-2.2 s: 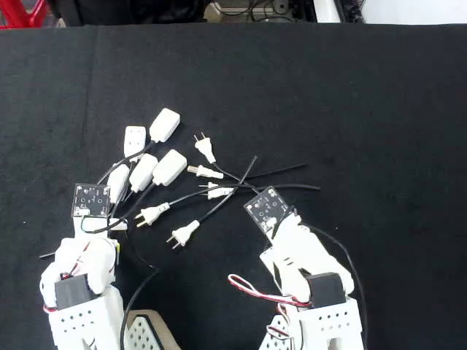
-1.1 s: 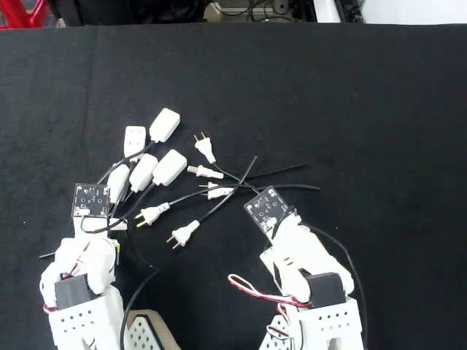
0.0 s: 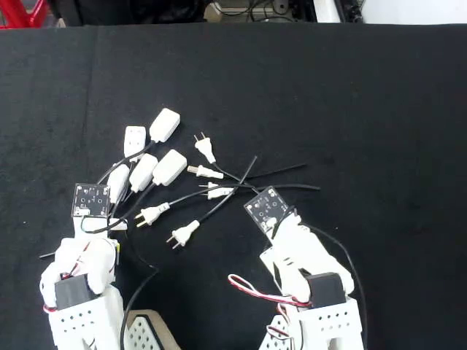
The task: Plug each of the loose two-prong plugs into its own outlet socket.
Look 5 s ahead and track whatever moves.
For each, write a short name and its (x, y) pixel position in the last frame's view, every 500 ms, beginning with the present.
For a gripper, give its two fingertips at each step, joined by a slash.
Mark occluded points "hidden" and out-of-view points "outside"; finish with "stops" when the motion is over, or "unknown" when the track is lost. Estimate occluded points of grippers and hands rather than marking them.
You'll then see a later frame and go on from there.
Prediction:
left gripper: (104, 225)/(109, 225) (100, 223)/(106, 223) (91, 217)/(96, 217) (67, 188)/(74, 188) (88, 180)/(95, 181) (92, 199)/(99, 199) (83, 192)/(90, 192) (99, 166)/(112, 168) (132, 139)/(154, 145) (156, 123)/(181, 134) (163, 123)/(181, 136)
right gripper: (263, 227)/(267, 225) (261, 228)/(266, 225) (258, 230)/(262, 227) (252, 230)/(257, 226) (244, 217)/(253, 215) (240, 192)/(249, 190) (243, 176)/(253, 175) (256, 174)/(268, 174) (275, 172)/(288, 173) (286, 171)/(301, 173) (289, 170)/(304, 172)

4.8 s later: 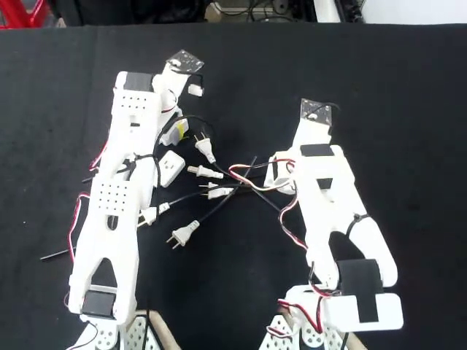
white outlet socket with black cord: (173, 131) (170, 125) hidden hidden hidden hidden hidden (206, 227) stops
left gripper: (163, 125)/(182, 139) (162, 120)/(180, 131) (182, 168)/(198, 182) (202, 217)/(216, 233) (200, 219)/(215, 235) (198, 220)/(214, 236) (194, 218)/(216, 236) (172, 216)/(193, 232) (125, 218)/(149, 227) (97, 222)/(124, 224) (95, 227)/(120, 227)
right gripper: (286, 171)/(301, 173) (294, 169)/(309, 171) (310, 165)/(324, 169) (326, 160)/(340, 166) (325, 160)/(341, 167) (324, 160)/(341, 167) (323, 160)/(341, 167) (304, 165)/(323, 170) (254, 167)/(274, 171) (206, 172)/(227, 174) (198, 177)/(216, 174)

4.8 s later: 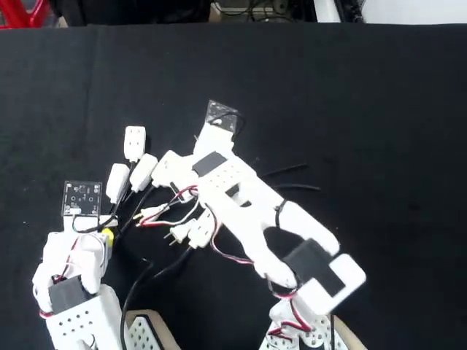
white two-prong plug with black cord: hidden hidden hidden (205, 174) hidden hidden (327, 202) (319, 213) (314, 220) (310, 225) (305, 231)
right gripper: (196, 176)/(217, 175) (200, 177)/(215, 173) (203, 178)/(212, 170) (207, 179)/(210, 168) (233, 183)/(241, 175) (300, 189)/(311, 182) (320, 200)/(330, 193) (312, 213)/(323, 206) (306, 220)/(317, 213) (302, 226)/(313, 218) (297, 231)/(309, 222)

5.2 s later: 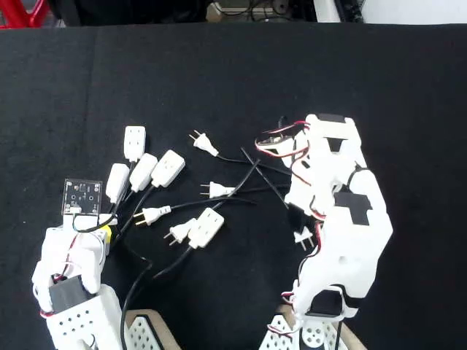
white two-prong plug with black cord: (301, 234) (301, 234) (301, 234) (305, 233) (305, 232) (307, 232) (319, 236) (322, 231) (322, 231) (322, 231) hidden
right gripper: (295, 232)/(308, 224) (298, 227)/(315, 217) (282, 233)/(302, 223) (289, 227)/(311, 218) (294, 226)/(314, 218) (298, 227)/(314, 219) (306, 230)/(317, 222) (308, 222)/(324, 214) (317, 217)/(337, 209) (320, 235)/(337, 224) (321, 238)/(332, 226)

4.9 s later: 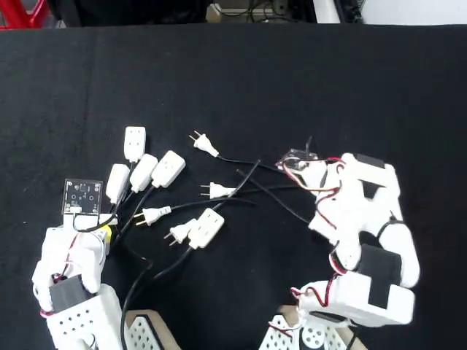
white two-prong plug with black cord: hidden (329, 233) (321, 221) (314, 209) (311, 204) (316, 206) (320, 207) hidden hidden hidden (173, 165)
left gripper: (95, 227)/(116, 227) (95, 227)/(116, 227) (95, 227)/(116, 227) (95, 227)/(116, 227) (95, 227)/(116, 227) (95, 227)/(116, 227) (95, 227)/(116, 227) (96, 226)/(118, 226) (102, 223)/(126, 225) (125, 210)/(163, 219) (145, 198)/(195, 212)
right gripper: (320, 238)/(331, 225) (326, 237)/(335, 227) (317, 223)/(326, 214) (307, 209)/(318, 201) (303, 204)/(314, 195) (308, 206)/(319, 197) (312, 208)/(323, 199) (306, 192)/(317, 185) (287, 178)/(298, 172) (218, 171)/(230, 163) (165, 167)/(178, 158)

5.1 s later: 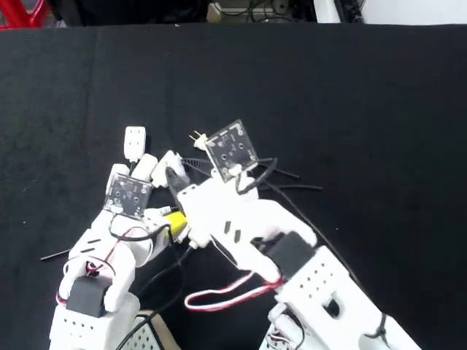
white outlet socket with black cord: (206, 227) (206, 227) (206, 227) (206, 227) (206, 227) (206, 228) (206, 229) (205, 230) (213, 228) (254, 219) (303, 213)
white two-prong plug with black cord: (174, 166) (176, 178) (174, 184) (174, 188) (183, 184) (197, 195) (208, 213) (212, 216) (223, 215) (269, 206) (323, 204)
left gripper: (147, 195)/(197, 209) (136, 182)/(184, 189) (120, 179)/(168, 179) (113, 176)/(164, 175) (116, 185)/(166, 186) (97, 203)/(144, 198) (78, 217)/(122, 209) (83, 217)/(124, 211) stops
right gripper: (167, 168)/(180, 160) (166, 181)/(182, 172) (163, 184)/(176, 175) (166, 191)/(176, 180) (180, 191)/(189, 180) (194, 200)/(204, 190) (204, 215)/(215, 208) (207, 218)/(219, 211) (218, 218)/(230, 211) (263, 210)/(276, 203) (317, 206)/(329, 201)

